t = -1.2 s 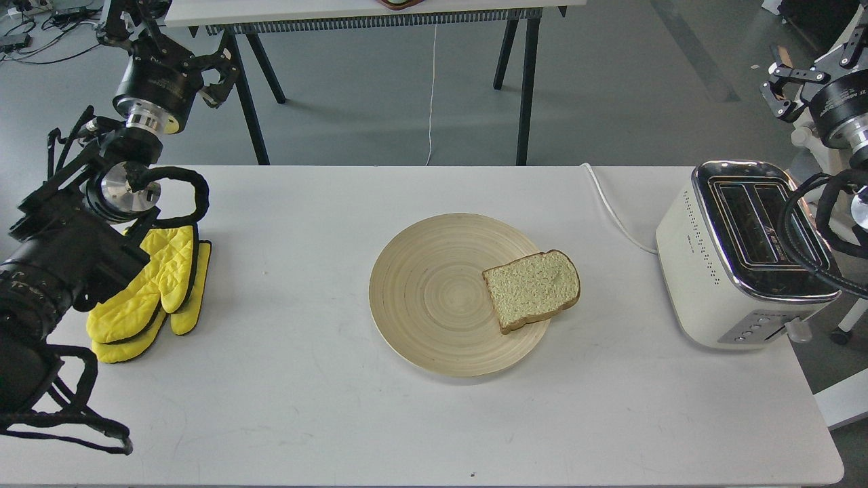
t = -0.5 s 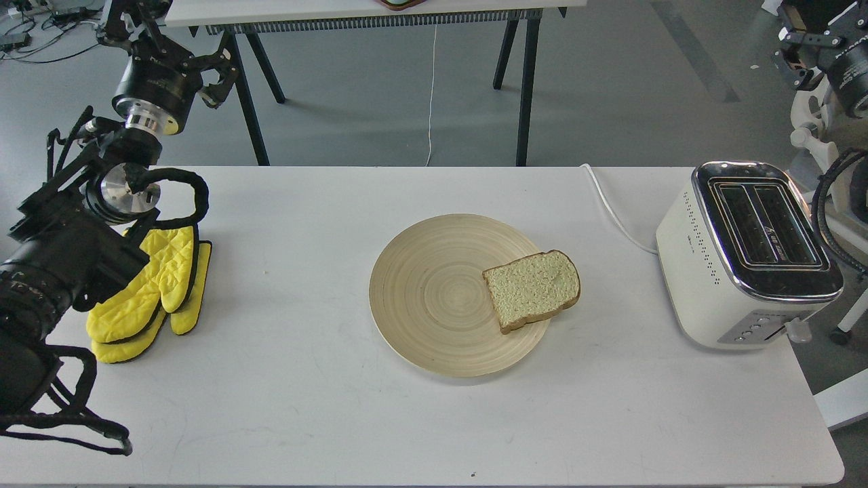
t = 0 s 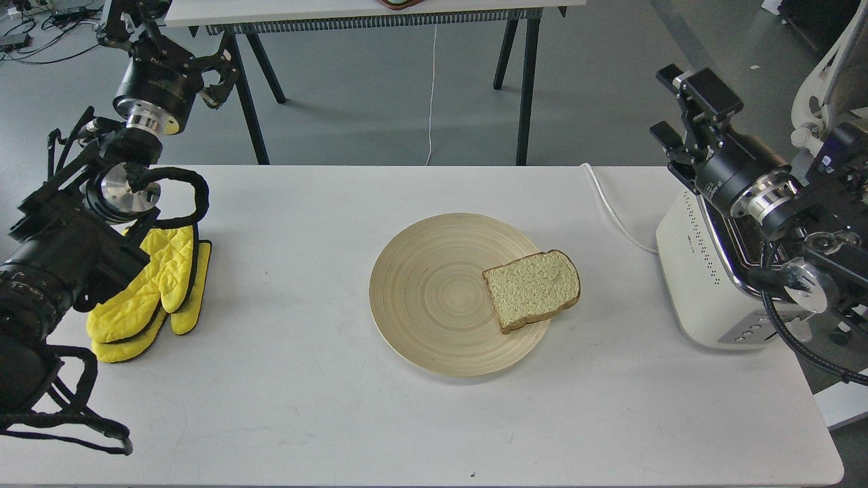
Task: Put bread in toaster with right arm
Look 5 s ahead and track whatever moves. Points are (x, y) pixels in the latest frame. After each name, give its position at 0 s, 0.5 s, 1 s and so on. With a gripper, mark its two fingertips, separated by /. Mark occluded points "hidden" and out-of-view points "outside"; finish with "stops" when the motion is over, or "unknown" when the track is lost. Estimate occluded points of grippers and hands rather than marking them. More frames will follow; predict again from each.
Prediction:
slice of bread: (532, 290) (532, 290) (530, 290) (524, 291) (524, 281) (634, 245) (751, 207) (793, 202) (768, 213) (751, 223) (749, 224)
robot's right gripper: (680, 59)/(671, 111) (582, 209)/(598, 240) (578, 251)/(597, 275) (560, 269)/(567, 277) (562, 266)/(563, 267) (684, 159)/(684, 160) (850, 151)/(851, 151) (848, 174)/(849, 174) (789, 191)/(804, 194) (785, 113)/(833, 128) outside

